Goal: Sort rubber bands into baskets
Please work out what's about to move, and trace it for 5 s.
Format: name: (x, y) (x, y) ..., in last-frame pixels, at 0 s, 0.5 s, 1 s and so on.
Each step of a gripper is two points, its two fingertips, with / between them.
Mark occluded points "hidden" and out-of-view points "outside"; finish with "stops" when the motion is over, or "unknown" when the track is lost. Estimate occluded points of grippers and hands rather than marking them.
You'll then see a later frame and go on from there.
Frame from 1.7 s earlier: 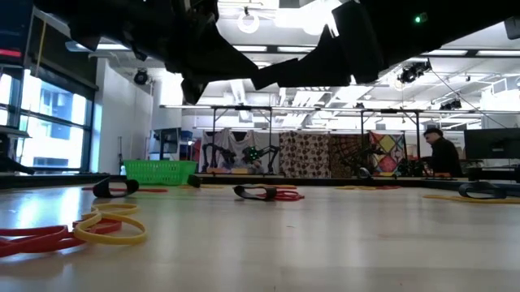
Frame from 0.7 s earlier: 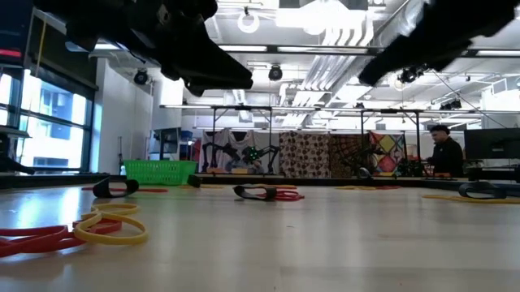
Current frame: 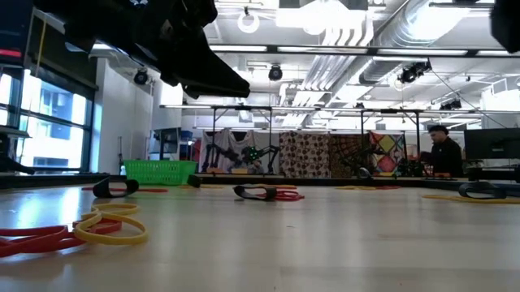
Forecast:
robot's left gripper: (249, 93)/(248, 89) (249, 93)/(248, 89) (249, 93)/(248, 88) (249, 93)/(248, 89) (249, 93)/(248, 88) (238, 100)/(236, 97) (179, 97)/(178, 96) (153, 134)/(153, 134) (142, 153)/(142, 153) (138, 169)/(137, 170) (138, 190)/(134, 192)
robot's right gripper: outside outside outside outside outside outside (420, 56)/(420, 57) (350, 95)/(350, 96) (306, 134)/(306, 134) (268, 153)/(268, 153) (261, 150)/(261, 150)

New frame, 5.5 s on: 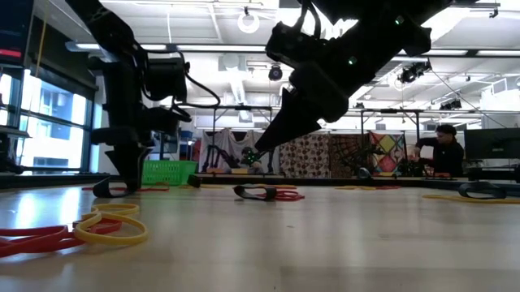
red rubber band: (127, 188) (143, 166) (160, 144) (166, 141) (171, 142) (168, 152) (164, 163) (162, 170) hidden hidden hidden
robot's left gripper: (135, 192)/(134, 193) (143, 165)/(143, 165) (172, 119)/(172, 119) (172, 115)/(172, 115) (172, 118)/(172, 118) (169, 144)/(169, 144) (160, 157)/(160, 157) (162, 167)/(162, 167) (161, 168)/(163, 168) (176, 155)/(178, 155) (194, 123)/(194, 123)
robot's right gripper: (260, 148)/(260, 148) (253, 149)/(253, 149) (249, 148)/(249, 148) (248, 146)/(248, 146) (248, 146)/(248, 146) (247, 147)/(247, 147) (245, 146)/(245, 146) (245, 164)/(245, 164) (243, 169)/(243, 169) (238, 162)/(238, 162) (235, 159)/(235, 159)

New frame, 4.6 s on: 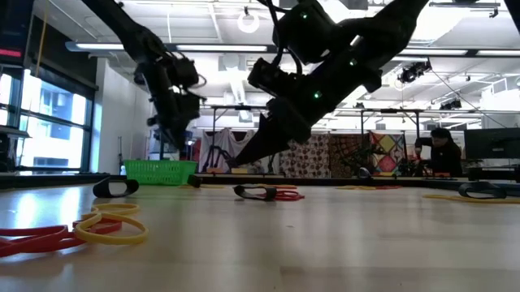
robot's left gripper: (182, 149)/(183, 149) (194, 119)/(195, 119) (202, 104)/(202, 104) (203, 98)/(203, 98) (204, 96)/(204, 96) (204, 97)/(204, 96) (203, 98)/(204, 98) (203, 98)/(203, 98) (203, 99)/(203, 99) (199, 109)/(199, 109) (200, 108)/(200, 108)
robot's right gripper: (238, 162)/(238, 162) (235, 159)/(235, 159) (277, 161)/(277, 161) (340, 175)/(340, 174) (326, 174)/(329, 173) (291, 175)/(294, 174) (286, 181)/(289, 181) (283, 188)/(286, 188) (285, 190)/(285, 190) (274, 168)/(274, 168) (285, 182)/(286, 181)

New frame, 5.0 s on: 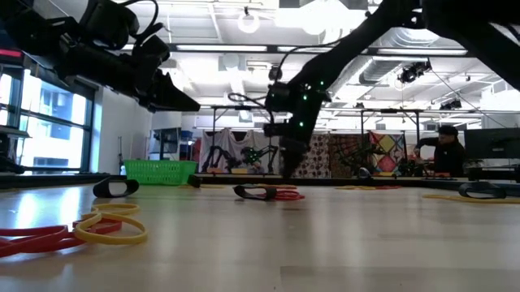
yellow rubber band: (271, 186) (271, 186) (262, 171) (253, 157) (236, 108) (231, 104) (226, 108) (216, 120) (183, 118) (154, 101) (113, 85)
robot's left gripper: (200, 108)/(200, 108) (200, 108)/(200, 107) (200, 108)/(200, 108) (201, 102)/(202, 101) (213, 98)/(215, 95) (230, 105)/(235, 101) (232, 103)/(233, 102) (226, 94)/(226, 94) (208, 80)/(208, 80) (182, 55)/(182, 55) (136, 2)/(136, 2)
robot's right gripper: (285, 182)/(286, 181) (287, 191)/(287, 191) (278, 168)/(278, 168) (261, 130)/(261, 130) (239, 88)/(239, 88) (232, 80)/(232, 80) (233, 81)/(233, 81) (235, 82)/(236, 82) (237, 75)/(238, 75) (234, 102)/(234, 102) (237, 115)/(237, 115)

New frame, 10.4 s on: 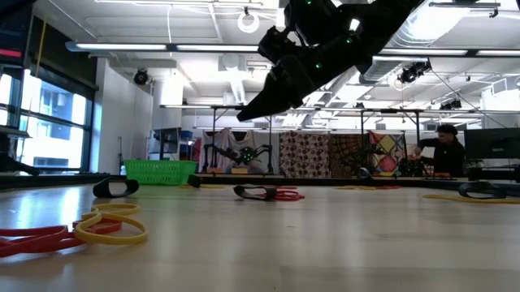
red plastic basket: hidden hidden (2, 148) (6, 164) stops
robot's left gripper: outside outside outside outside (77, 49)/(77, 49) (172, 48)/(172, 48) (218, 58)/(218, 58) (230, 69)/(230, 69) stops
robot's right gripper: (240, 119)/(240, 119) (243, 124)/(243, 124) (244, 126)/(244, 126) (249, 117)/(249, 117) (263, 123)/(263, 123) (342, 120)/(342, 120) (423, 138)/(423, 138) (417, 147)/(418, 147) (379, 148)/(385, 149) (386, 175)/(391, 175) (382, 192)/(384, 191)

